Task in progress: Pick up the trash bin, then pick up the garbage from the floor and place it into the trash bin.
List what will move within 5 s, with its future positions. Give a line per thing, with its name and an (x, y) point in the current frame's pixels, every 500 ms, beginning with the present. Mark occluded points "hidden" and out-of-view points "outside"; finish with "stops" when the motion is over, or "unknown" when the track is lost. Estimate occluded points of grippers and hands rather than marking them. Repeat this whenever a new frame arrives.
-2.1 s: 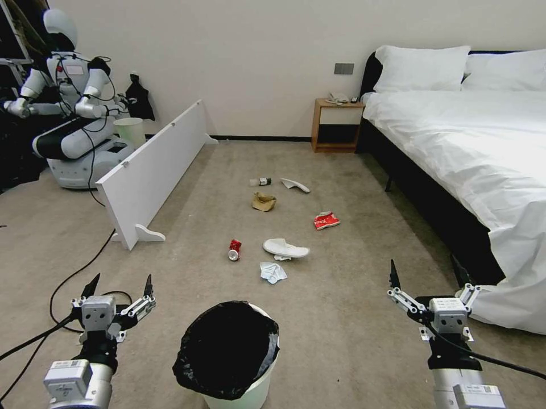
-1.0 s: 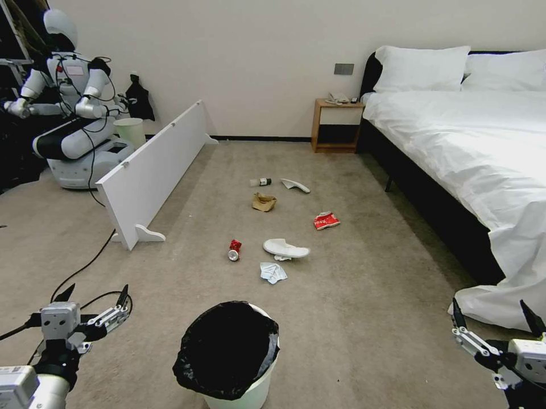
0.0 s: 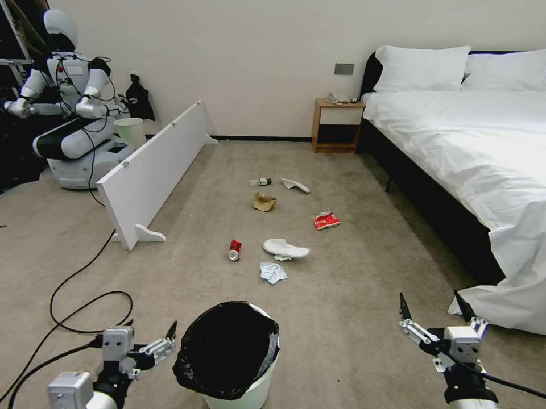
robot's left gripper: (152, 333) (170, 336) (168, 338) (169, 343) (173, 349) (174, 352) (175, 356) (174, 354) (180, 355) (187, 355) (188, 358)
robot's right gripper: (429, 304) (410, 310) (402, 318) (399, 321) (395, 323) (391, 324) (384, 326) (375, 328) (371, 329) stops

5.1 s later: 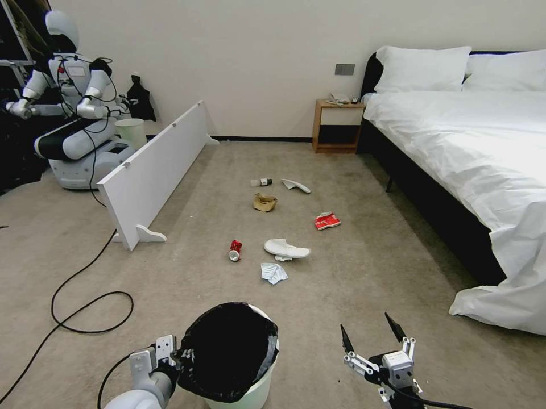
trash bin with black liner: (229, 357) (220, 354) (181, 338) (145, 341) (138, 339) (131, 338) (129, 337) stops
light blue face mask: (273, 273) (273, 273) (273, 273) (273, 274) (273, 278) (272, 282) (272, 289) (272, 302) (272, 315) (273, 334) (274, 357)
white slipper: (285, 249) (285, 249) (285, 249) (285, 249) (285, 253) (285, 256) (286, 263) (286, 272) (287, 283) (289, 298) (291, 316)
robot's left gripper: (188, 358) (186, 360) (127, 338) (82, 349) (69, 347) (72, 347) (74, 346) stops
robot's right gripper: (368, 331) (374, 331) (377, 342) (371, 356) (374, 357) (376, 356) (375, 355) stops

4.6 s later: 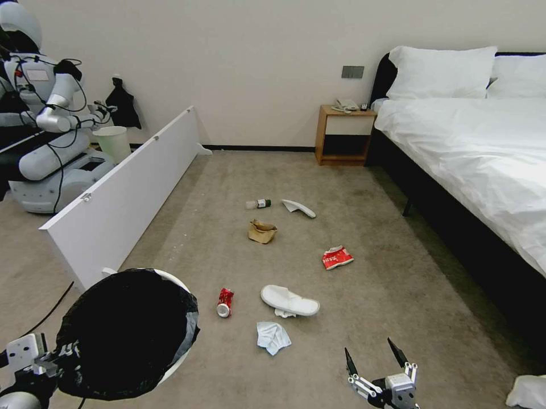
trash bin with black liner: (127, 334) (128, 334) (129, 334) (129, 334) (129, 335) (129, 335) (131, 334) (133, 335) (136, 336) (138, 337) (141, 337)
light blue face mask: (273, 337) (274, 362) (275, 379) (275, 382) (275, 386) stops
white slipper: (289, 301) (291, 320) (293, 333) (293, 335) (294, 338) stops
robot's left gripper: (72, 343) (74, 342) (74, 343) (77, 346) (76, 345) (74, 345) (77, 343) (78, 345) (83, 340) stops
robot's right gripper: (372, 355) (371, 355) (370, 354) (370, 354) (371, 356) (365, 366) (327, 378) (294, 388) (295, 393) (290, 392) (283, 388)

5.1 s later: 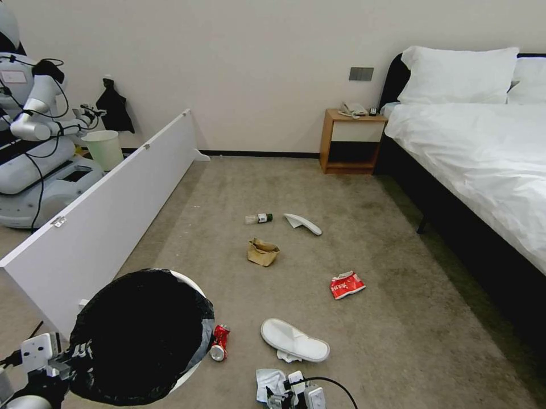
trash bin with black liner: (142, 337) (142, 336) (142, 336) (142, 336) (142, 336) (144, 336) (146, 337) (154, 336) (161, 334) stops
light blue face mask: (276, 388) (276, 388) (276, 388) (276, 388) (274, 388) (275, 390) (277, 392) (245, 332) (212, 273) (180, 239) (173, 308)
robot's left gripper: (85, 342) (85, 340) (86, 340) (86, 340) (85, 340) (86, 340) (91, 342) (112, 341) (124, 329) (113, 329) (110, 329)
robot's right gripper: (282, 387) (283, 387) (276, 379) (274, 380) (277, 385) (280, 386) (285, 386) (283, 310) (255, 227) (194, 223) (184, 291)

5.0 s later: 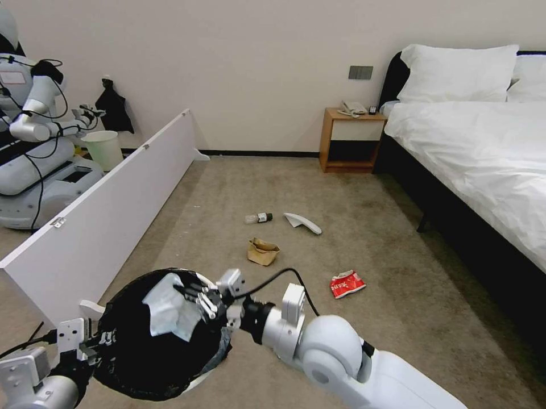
trash bin with black liner: (163, 334) (170, 337) (172, 339) (172, 341) (162, 341) (163, 339) stops
light blue face mask: (173, 308) (179, 331) (182, 346) (183, 358) (173, 357) (174, 354) stops
robot's left gripper: (110, 329) (118, 331) (124, 334) (121, 335) (105, 336) (108, 332) stops
robot's right gripper: (184, 291) (190, 316) (173, 315) (176, 304) (253, 214) (343, 280) (362, 331) (346, 333) (343, 342) (347, 345) (343, 347)

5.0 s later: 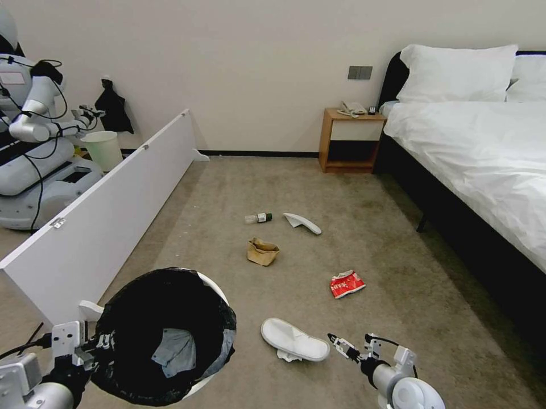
trash bin with black liner: (164, 337) (163, 337) (163, 337) (163, 337) (163, 337) (163, 336) (164, 336) (165, 341) (167, 346) (168, 351) (167, 350)
light blue face mask: (175, 352) (174, 352) (174, 352) (174, 352) (174, 352) (174, 351) (175, 352) (174, 357) (173, 363) (171, 369) (171, 367)
white slipper: (294, 340) (294, 340) (294, 340) (294, 340) (294, 340) (294, 339) (302, 315) (270, 302) (229, 292) (187, 282) (178, 304)
robot's left gripper: (109, 331) (108, 332) (107, 333) (107, 334) (107, 333) (108, 331) (108, 331) (115, 337) (119, 344) (115, 345) (114, 343)
robot's right gripper: (343, 347) (334, 341) (331, 344) (327, 350) (319, 354) (319, 350) (327, 329) (328, 279) (288, 257) (237, 270) (224, 290)

